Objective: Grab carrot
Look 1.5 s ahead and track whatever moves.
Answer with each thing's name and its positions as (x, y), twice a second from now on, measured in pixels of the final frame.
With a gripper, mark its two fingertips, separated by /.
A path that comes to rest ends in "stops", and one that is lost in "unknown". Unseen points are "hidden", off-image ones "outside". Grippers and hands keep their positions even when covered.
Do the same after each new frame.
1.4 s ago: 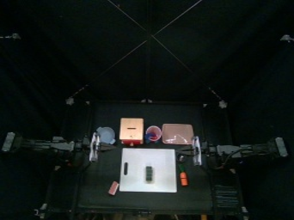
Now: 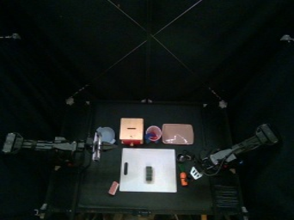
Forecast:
robot's right gripper: (184, 180)/(184, 180) (185, 181)/(187, 180) (179, 185)/(188, 181) (178, 183)/(187, 179)

